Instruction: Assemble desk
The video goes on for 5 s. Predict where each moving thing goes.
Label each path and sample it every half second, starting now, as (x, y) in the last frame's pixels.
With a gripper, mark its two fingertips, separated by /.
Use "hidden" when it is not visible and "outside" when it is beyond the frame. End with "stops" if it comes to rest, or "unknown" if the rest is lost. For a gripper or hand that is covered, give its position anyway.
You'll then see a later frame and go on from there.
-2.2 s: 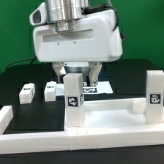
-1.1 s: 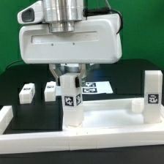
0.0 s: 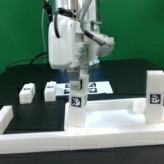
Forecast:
white desk leg: (78, 101) (75, 101) (75, 101) (75, 101) (73, 101) (74, 101) (76, 101) (75, 101) stops
gripper: (81, 86)/(77, 89) (76, 84)/(80, 89) (70, 85)/(90, 89) (58, 89)/(87, 91) (67, 89)/(79, 91) (71, 88)/(76, 91) (82, 90)/(75, 93) (82, 89)/(77, 93) (75, 91)/(85, 95) (62, 92)/(85, 94) (64, 93)/(80, 93)

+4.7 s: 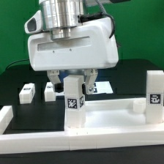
gripper: (60, 92)/(85, 93) (65, 93)/(76, 93) (67, 91)/(70, 95) (76, 91)/(70, 96) (77, 89)/(67, 98) (92, 64)/(82, 70) (95, 60)/(86, 65) (102, 62)/(99, 68) (106, 66)/(109, 74) (116, 69)/(121, 77) (117, 80)/(122, 90)

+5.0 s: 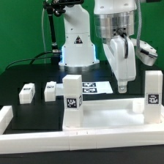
white desk leg: (73, 101) (73, 101) (73, 101) (73, 101) (74, 100) (73, 98) (73, 98) (79, 100) (88, 100) (108, 99) (129, 96)
white desk leg: (153, 97) (153, 97) (153, 97) (153, 97) (152, 95) (150, 95) (151, 94) (146, 89) (140, 83) (134, 79) (127, 75)
white desk top: (112, 118) (112, 118) (112, 118) (113, 118) (112, 116) (111, 115) (111, 115) (108, 112) (102, 109) (101, 108) (104, 108)
gripper: (117, 80)/(122, 90) (116, 84)/(119, 92) (108, 91)/(112, 99) (108, 100)/(112, 109) (109, 103)/(111, 107) (110, 104)/(110, 105) (110, 104)/(110, 105) (98, 102)/(99, 102) (86, 101)/(87, 102) (73, 102)/(75, 102) (78, 105)/(80, 105)

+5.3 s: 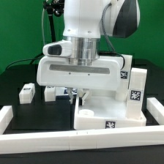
white desk leg: (136, 94) (145, 86) (140, 81) (131, 79) (125, 78) (127, 78) (135, 80) (139, 81) (139, 81) stops
white desk leg: (124, 75) (102, 73) (78, 73) (65, 77) (62, 83) (64, 84) (71, 83) (74, 84) (74, 84) (74, 84) (74, 85)
white desk top: (108, 107) (104, 103) (97, 104) (94, 106) (102, 110) (104, 110) (108, 111) (112, 113) (112, 113) (112, 115) (112, 115)
gripper: (76, 105)/(78, 105) (72, 106)/(74, 106) (78, 111)/(80, 111) (79, 111)/(80, 111) (102, 118)/(101, 118) (99, 118)/(99, 118) (110, 123)/(110, 123) (111, 125)/(111, 124) (110, 123)/(110, 123) (107, 126)/(107, 125) (110, 126)/(109, 126)

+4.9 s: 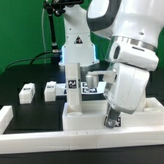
white desk top: (112, 115) (112, 117) (113, 119) stops
gripper: (110, 126)/(109, 126) (110, 129)/(107, 124) (110, 131)/(106, 122) (104, 122)/(101, 115) (61, 81)/(69, 78) (55, 79)/(76, 80) (13, 64)/(44, 65) (1, 72)/(31, 74) (7, 71)/(33, 73) (1, 74)/(22, 73) (7, 80)/(27, 78)

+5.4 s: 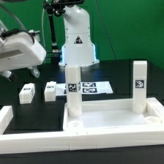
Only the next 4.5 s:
white desk leg: (50, 91) (50, 91) (50, 91) (50, 91) (50, 91) (52, 91) (56, 91) (58, 91) (58, 88) (62, 68)
gripper: (15, 80)/(33, 77) (22, 83)/(39, 81) (27, 84)/(45, 84) (39, 88)/(57, 88) (42, 92)/(60, 93) (43, 93)/(61, 94) (46, 93)/(57, 94) (48, 93)/(56, 94) (47, 92)/(55, 92) (51, 68)/(59, 67)

